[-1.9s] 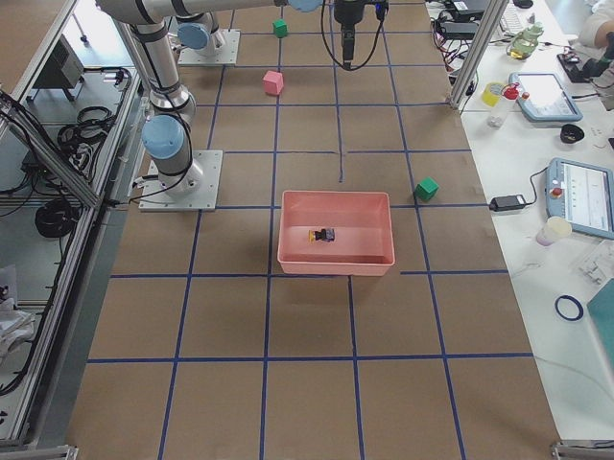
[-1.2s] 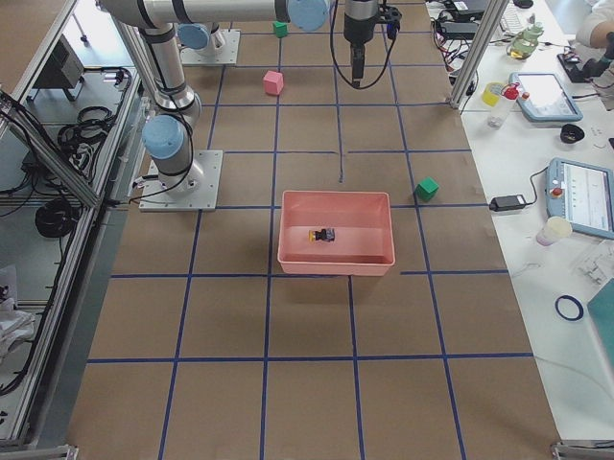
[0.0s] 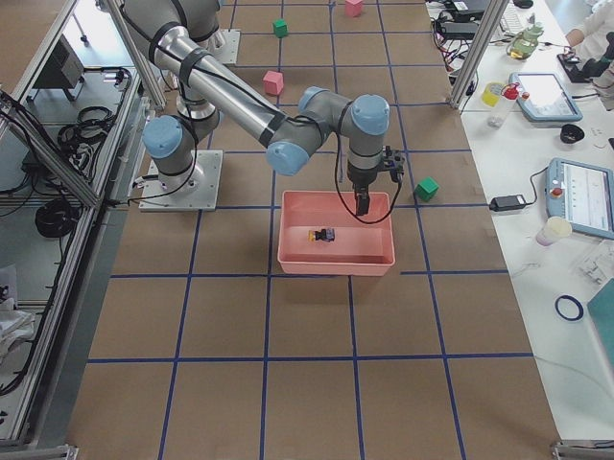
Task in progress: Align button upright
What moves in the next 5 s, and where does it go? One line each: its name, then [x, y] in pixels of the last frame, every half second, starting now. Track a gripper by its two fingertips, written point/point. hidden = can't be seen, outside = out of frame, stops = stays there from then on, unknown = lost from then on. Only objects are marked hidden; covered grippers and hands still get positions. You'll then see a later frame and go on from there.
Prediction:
right gripper: [362, 215]/[362, 206] [361, 220]/[361, 212] [358, 228]/[358, 219] [349, 237]/[349, 229] [342, 246]/[342, 237] [341, 249]/[341, 239] [339, 249]/[339, 240] [338, 249]/[338, 239] [336, 248]/[336, 239] stops

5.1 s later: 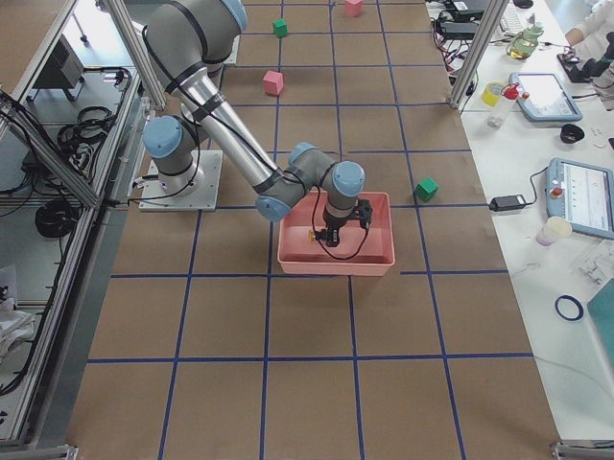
yellow-capped black push button: [322, 235] [323, 235] [330, 226] [340, 213] [345, 162] [349, 111] [348, 87] [341, 90] [334, 92] [330, 94] [329, 95]
right gripper: [332, 245]/[332, 237] [333, 243]/[333, 237] [339, 234]/[339, 228] [350, 220]/[350, 214] [353, 169]/[353, 164] [356, 117]/[356, 113] [353, 93]/[353, 89] [346, 95]/[346, 91] [339, 97]/[339, 93] stops

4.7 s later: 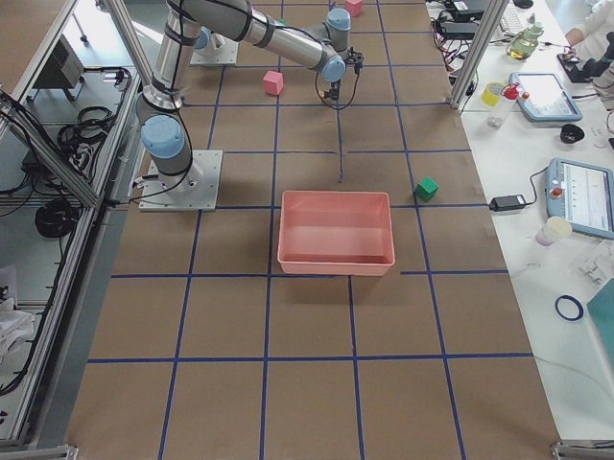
right gripper: [334, 100]/[334, 96] [336, 92]/[336, 88] [339, 85]/[339, 80] [342, 78]/[342, 72] [339, 75]/[339, 69] stops
left gripper: outside outside outside outside outside [327, 53]/[336, 51] [327, 53]/[335, 51] [325, 60]/[332, 57] [323, 77]/[328, 73] [320, 94]/[324, 89] [321, 97]/[325, 93]

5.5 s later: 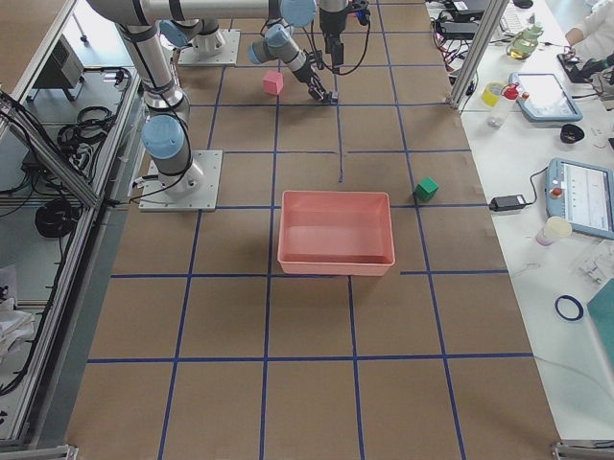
yellow-capped black push button: [328, 97] [330, 93] [331, 84] [333, 74] [334, 67] [337, 75] [341, 83] [339, 88] [335, 91] [335, 94] [336, 97]
left gripper: [322, 100]/[325, 96] [324, 97]/[327, 93] [325, 86]/[330, 83] [326, 74]/[333, 72] [328, 65]/[336, 64] [331, 72]/[341, 72] [335, 78]/[345, 79] [333, 83]/[344, 84] [329, 87]/[340, 88] [326, 87]/[343, 90] [326, 84]/[347, 88]

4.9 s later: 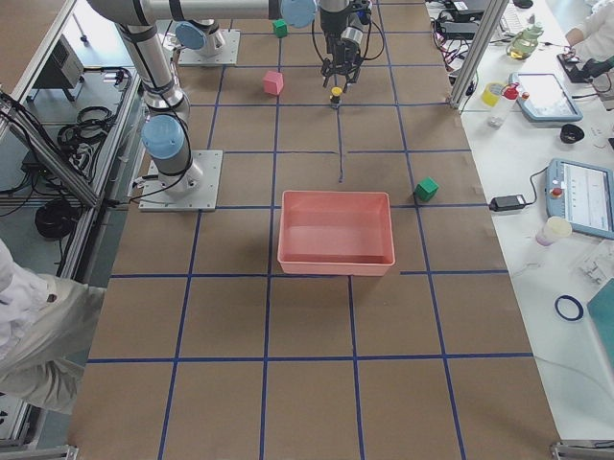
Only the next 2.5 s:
left gripper: [324, 87]/[345, 91] [336, 64]/[355, 66] [335, 55]/[352, 56] [333, 48]/[347, 48] stops

